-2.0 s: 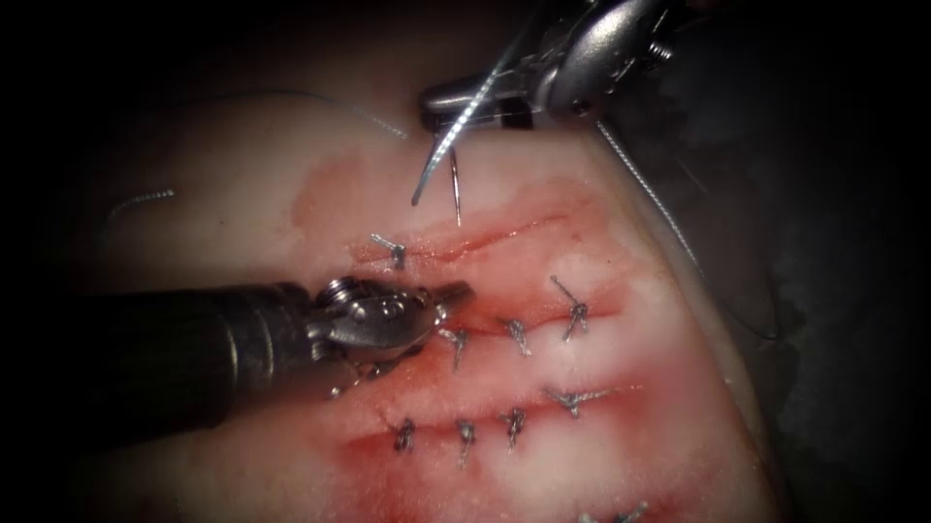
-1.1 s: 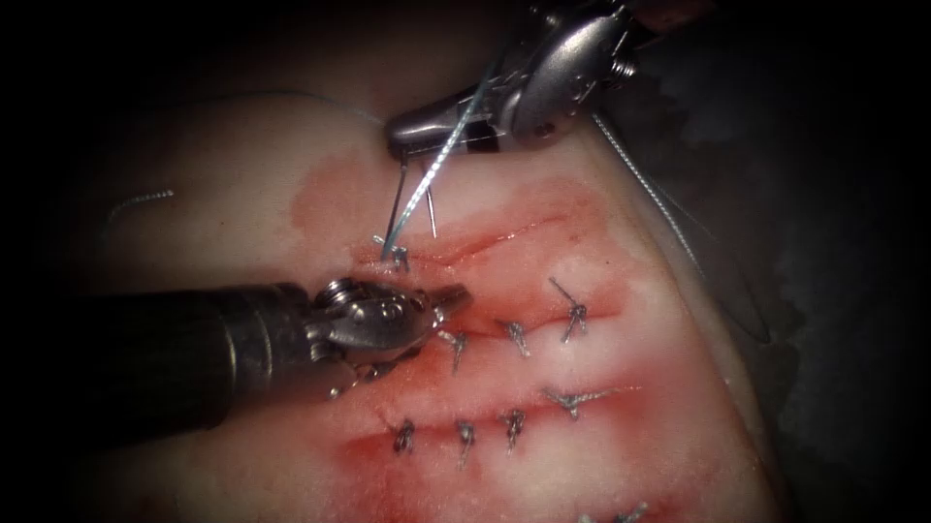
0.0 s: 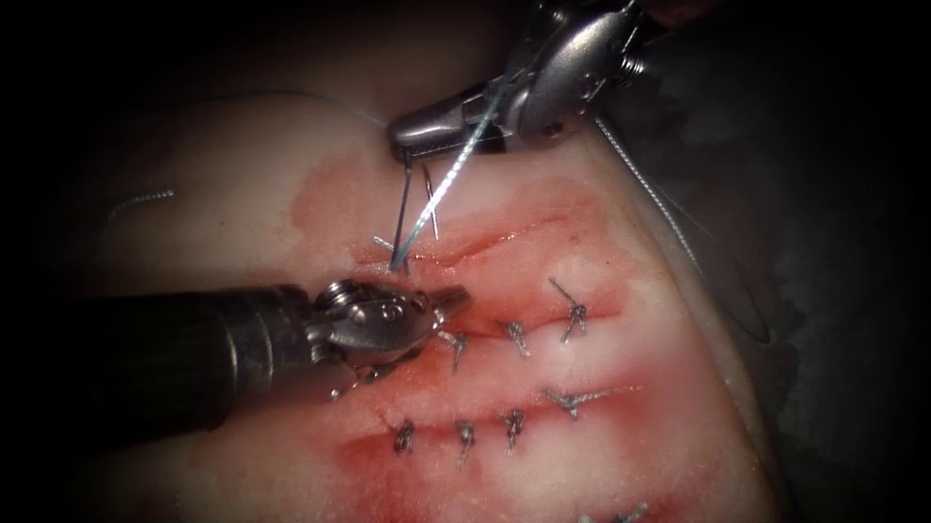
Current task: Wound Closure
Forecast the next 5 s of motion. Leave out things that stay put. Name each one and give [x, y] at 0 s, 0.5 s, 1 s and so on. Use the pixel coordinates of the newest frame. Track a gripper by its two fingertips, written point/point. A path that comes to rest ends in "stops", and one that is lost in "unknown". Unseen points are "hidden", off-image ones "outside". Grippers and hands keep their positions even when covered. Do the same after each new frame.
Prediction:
curved suture needle: [420, 177] [419, 183] [417, 188] [416, 193] [418, 195] stops
braided suture thread: [465, 151] [464, 161] [463, 171] [466, 186] [474, 208] [483, 230] [487, 250] [487, 242] [479, 205] [473, 204] [481, 224]
left gripper: [465, 289]/[470, 299] [465, 289]/[470, 299] [465, 288]/[470, 298] [465, 290]/[469, 300] [463, 294]/[466, 304] [461, 299]/[464, 309] [456, 300]/[459, 310] [454, 302]/[457, 313] [450, 308]/[455, 320] stops
right gripper: [390, 132]/[396, 154] [388, 142]/[394, 162] [387, 151]/[392, 171] [386, 161]/[392, 180] [388, 171]/[393, 190] [389, 182]/[395, 199] [390, 197]/[396, 214] [393, 193]/[399, 210] [397, 171]/[403, 191] [394, 174]/[399, 194] [392, 177]/[397, 196]

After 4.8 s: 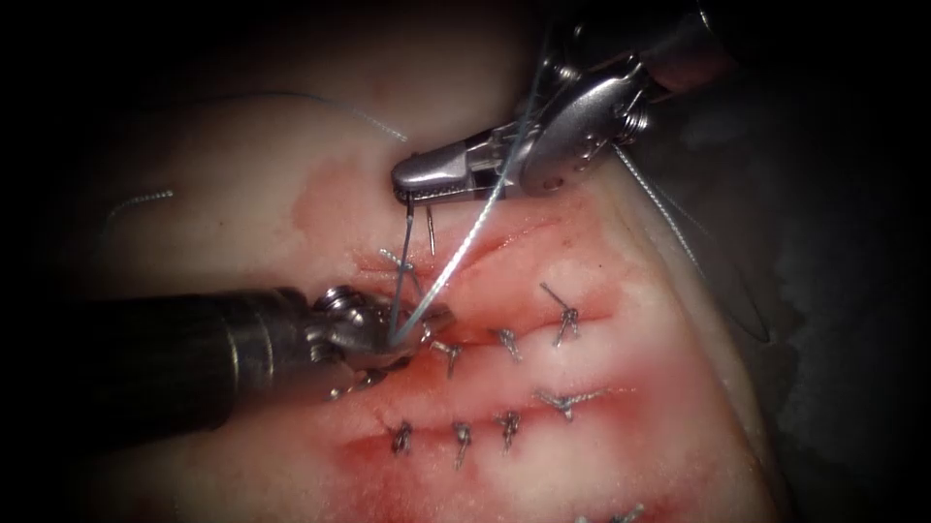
curved suture needle: [417, 200] [416, 202] [415, 206] [415, 208] [416, 206] [416, 206] [415, 208] [414, 210] [413, 213] [412, 219] [413, 225]
braided suture thread: [480, 221] [483, 230] [480, 237] [482, 248] [488, 261] [495, 265] [496, 269] [495, 271] [489, 266] [466, 233] [442, 198]
right gripper: [393, 176]/[399, 195] [390, 179]/[396, 198] [387, 191]/[393, 209] [386, 197]/[391, 215] [387, 197]/[391, 215] [386, 200]/[391, 217] [385, 204]/[391, 221] [385, 209]/[391, 226] [384, 211]/[391, 227] [382, 198]/[388, 216] [381, 186]/[386, 206]

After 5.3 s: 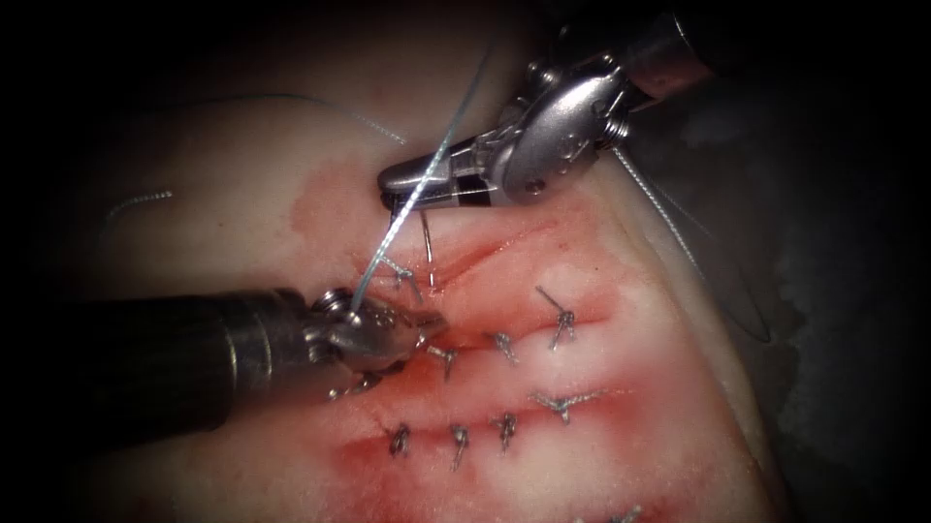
curved suture needle: [415, 228] [418, 232] [428, 231] [439, 231] [442, 238] [440, 235] [438, 229] [436, 226] [434, 222] [432, 219] [422, 225]
braided suture thread: [426, 174] [408, 141] [385, 96] [374, 56] [400, 46] [407, 47] [414, 51] [416, 53] [419, 55] [423, 55] [407, 57]
left gripper: [441, 315]/[445, 327] [440, 319]/[444, 330] [434, 315]/[448, 339] [431, 315]/[454, 352] [442, 330]/[462, 363] [438, 320]/[458, 356] [426, 299]/[442, 344] [427, 272]/[433, 321] [427, 244]/[424, 298] [440, 237]/[421, 304] [467, 268]/[453, 311]
right gripper: [380, 180]/[384, 202] [384, 168]/[386, 189] [396, 153]/[398, 174] [409, 142]/[410, 163] [414, 151]/[416, 171] [411, 149]/[414, 168] [409, 140]/[412, 158] [409, 138]/[412, 155] [410, 135]/[412, 152] [410, 131]/[412, 149] [420, 113]/[415, 156]

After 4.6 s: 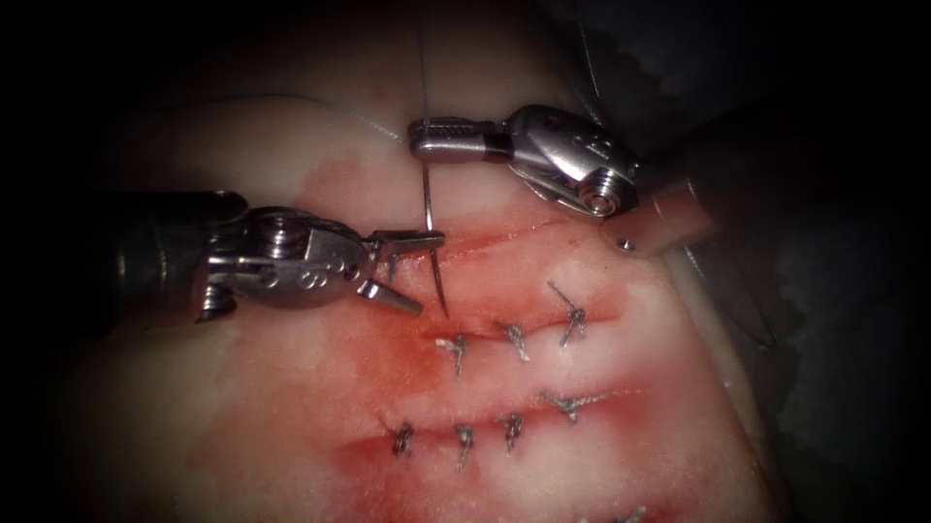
curved suture needle: [432, 218] [420, 226] [432, 255] [470, 267] hidden hidden hidden [441, 279] [457, 308] [466, 320] [459, 296]
braided suture thread: [423, 55] [403, 57] [372, 80] [389, 125] [398, 150] [401, 139] [421, 118] [439, 114] [457, 126] [472, 132] [474, 128]
left gripper: [444, 238]/[422, 309] [473, 276]/[461, 312] [523, 302]/[521, 325] [555, 237]/[559, 255] outside outside outside [498, 385]/[485, 406] [504, 413]/[490, 431] [515, 417]/[486, 454] [482, 338]/[451, 385]
right gripper: [410, 131]/[412, 148] [423, 109]/[416, 158] [429, 85]/[410, 160] [431, 70]/[406, 156] [437, 63]/[410, 150] [453, 109]/[431, 178] [472, 189]/[462, 231] [480, 231]/[477, 256] [461, 240]/[461, 267] [448, 247]/[450, 271] [444, 218]/[444, 236]

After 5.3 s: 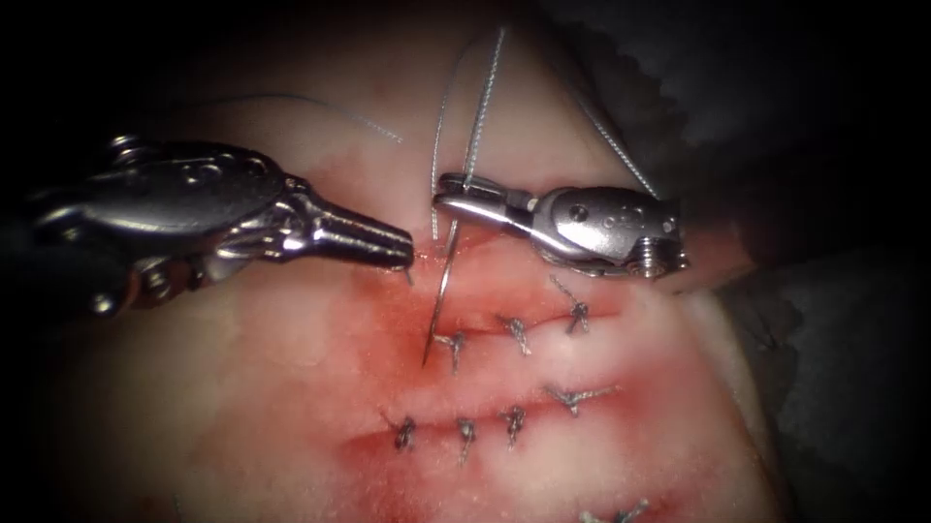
curved suture needle: [448, 264] [465, 166] [466, 169] [463, 167] [476, 169] [477, 173] [478, 175] [478, 175] [474, 177] [458, 180] [457, 177]
braided suture thread: [470, 119] [457, 116] [443, 110] [435, 112] [432, 117] [424, 118] [423, 118] [428, 118] [425, 124] [421, 130] [428, 133]
left gripper: [412, 241]/[410, 261] [412, 230]/[412, 241] [464, 252]/[464, 262] [452, 270]/[453, 280] [451, 263]/[448, 273] [445, 255]/[441, 265] [445, 250]/[439, 259] [439, 258]/[431, 266] [413, 273]/[404, 279] [429, 259]/[418, 265] [434, 260]/[424, 266]
right gripper: [439, 180]/[435, 200] [476, 70]/[471, 89] [466, 78]/[463, 100] [461, 79]/[460, 104] [474, 75]/[471, 101] [471, 78]/[468, 104] [471, 79]/[468, 105] [471, 78]/[469, 105] [465, 81]/[464, 108] [441, 88]/[441, 113] [439, 88]/[439, 112]

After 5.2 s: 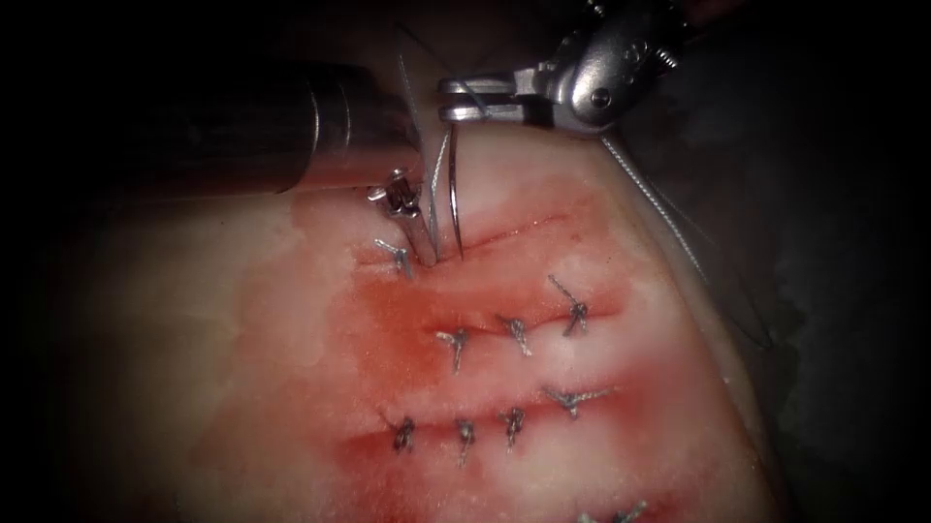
curved suture needle: [458, 176] [451, 179] [444, 193] [439, 197] [435, 200] [433, 200] [434, 199] [432, 202] [429, 207] stops
right gripper: [439, 87]/[439, 112] [431, 87]/[429, 113] [423, 100]/[422, 125] [418, 104]/[417, 128] [413, 107]/[413, 132] [414, 106]/[414, 131] [419, 103]/[419, 129] [414, 109]/[414, 134] [408, 117]/[408, 142] [408, 123]/[408, 147] [409, 126]/[409, 150]

